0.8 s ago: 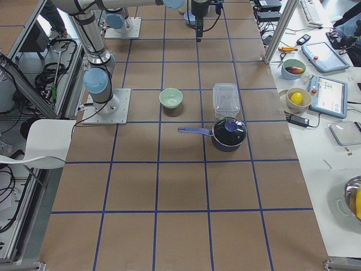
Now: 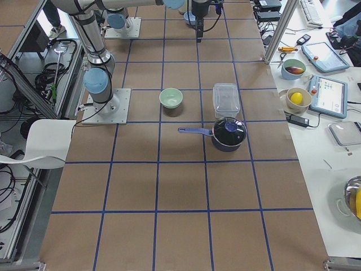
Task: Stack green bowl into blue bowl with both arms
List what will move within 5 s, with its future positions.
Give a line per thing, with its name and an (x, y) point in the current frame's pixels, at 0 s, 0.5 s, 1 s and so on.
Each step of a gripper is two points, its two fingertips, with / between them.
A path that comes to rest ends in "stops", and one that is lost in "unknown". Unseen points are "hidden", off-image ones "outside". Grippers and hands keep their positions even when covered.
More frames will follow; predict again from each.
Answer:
green bowl: (171, 98) (171, 98) (171, 98) (171, 98) (171, 98) (171, 98) (171, 98) (171, 98) (171, 98) (175, 94) (184, 85)
blue bowl: (192, 19) (192, 19) (193, 20) (194, 23) (196, 27) (195, 39) (193, 51) hidden hidden (193, 56) hidden
left gripper: (199, 43)/(199, 41) (199, 43)/(199, 40) (198, 42)/(198, 40) (198, 43)/(198, 41) (198, 43)/(198, 41) (199, 55)/(199, 52) (199, 69)/(199, 67) (190, 87)/(190, 84) (180, 105)/(181, 102) (172, 107)/(173, 104) (181, 98)/(182, 95)
right gripper: (192, 18)/(192, 15) (191, 22)/(191, 19) (191, 25)/(191, 23) (193, 29)/(194, 26) (196, 32)/(196, 29) (196, 45)/(196, 43) (197, 56)/(197, 53) (204, 45)/(203, 42) (210, 34)/(209, 31) outside outside

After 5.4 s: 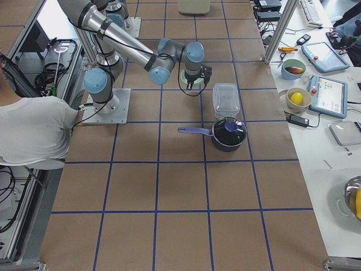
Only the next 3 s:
green bowl: (192, 78) (193, 70) (193, 62) (194, 55) stops
left gripper: (188, 90)/(189, 88) (189, 80)/(190, 78) (190, 70)/(191, 68) (191, 60)/(191, 58) (191, 53)/(191, 50) (191, 45)/(192, 43) (193, 39)/(194, 37)

